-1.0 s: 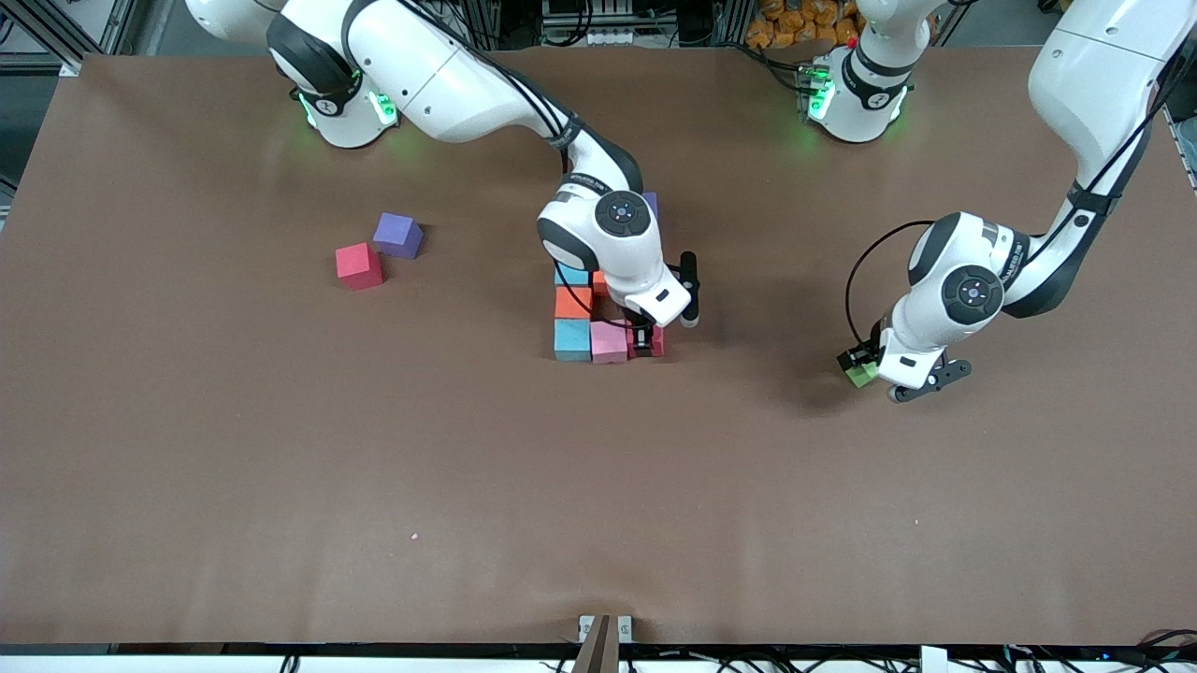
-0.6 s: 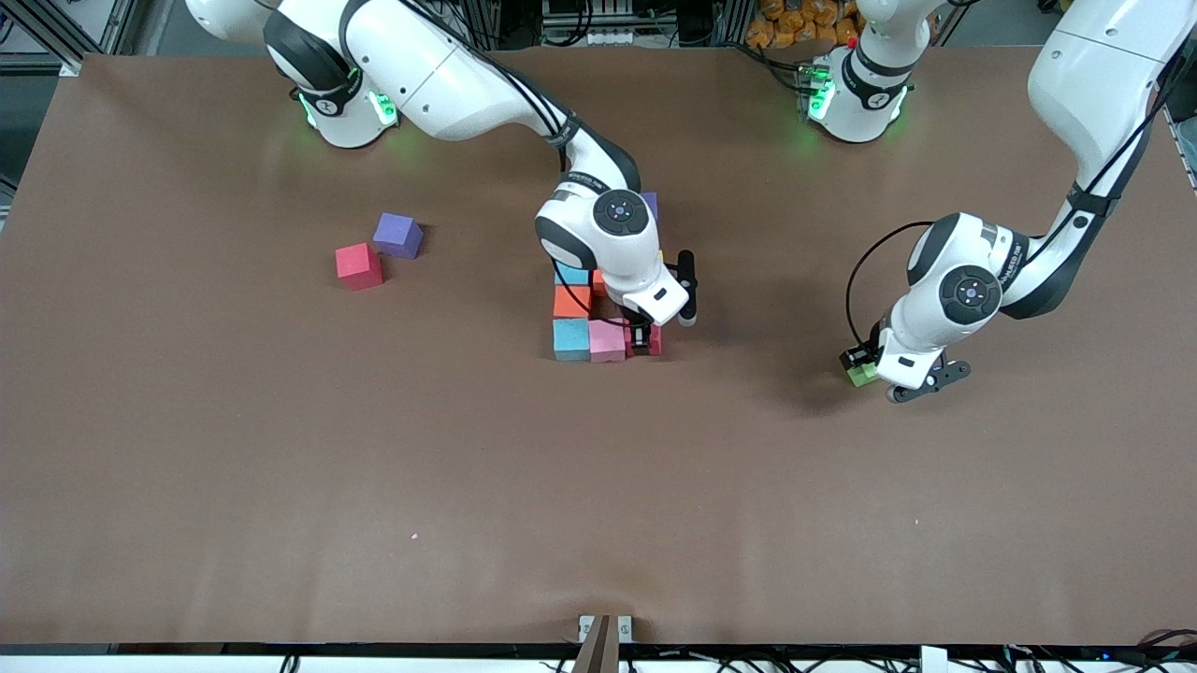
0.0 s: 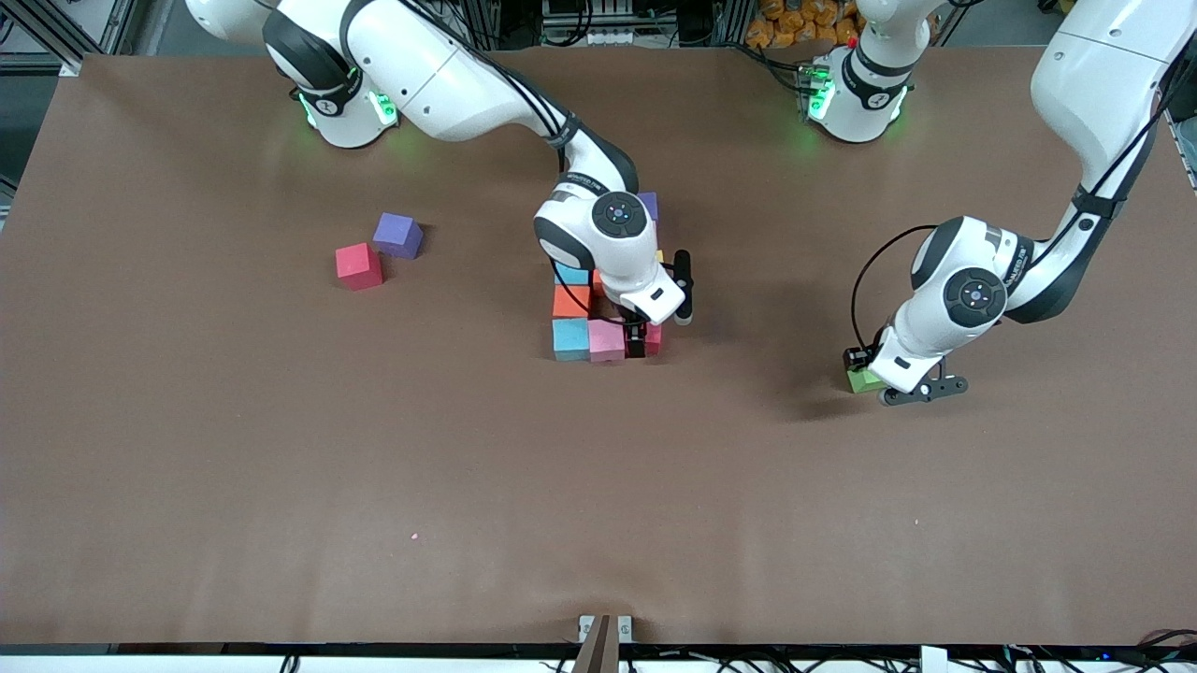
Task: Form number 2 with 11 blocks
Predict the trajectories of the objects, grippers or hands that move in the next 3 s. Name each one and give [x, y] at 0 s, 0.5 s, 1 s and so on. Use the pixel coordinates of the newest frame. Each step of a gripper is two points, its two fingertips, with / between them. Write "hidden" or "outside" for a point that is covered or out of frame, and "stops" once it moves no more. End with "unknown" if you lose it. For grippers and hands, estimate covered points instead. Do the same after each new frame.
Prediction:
robot's left gripper: [856, 368]/[887, 362] [841, 366]/[873, 363] [835, 365]/[869, 362] [857, 363]/[915, 356] [881, 301]/[954, 290] [906, 273]/[981, 260] [932, 253]/[1010, 244]
robot's right gripper: [639, 352]/[639, 310] [638, 355]/[639, 311] [563, 331]/[576, 283] [360, 304]/[409, 255] [177, 270]/[251, 231] [34, 215]/[117, 205] outside/[62, 194]

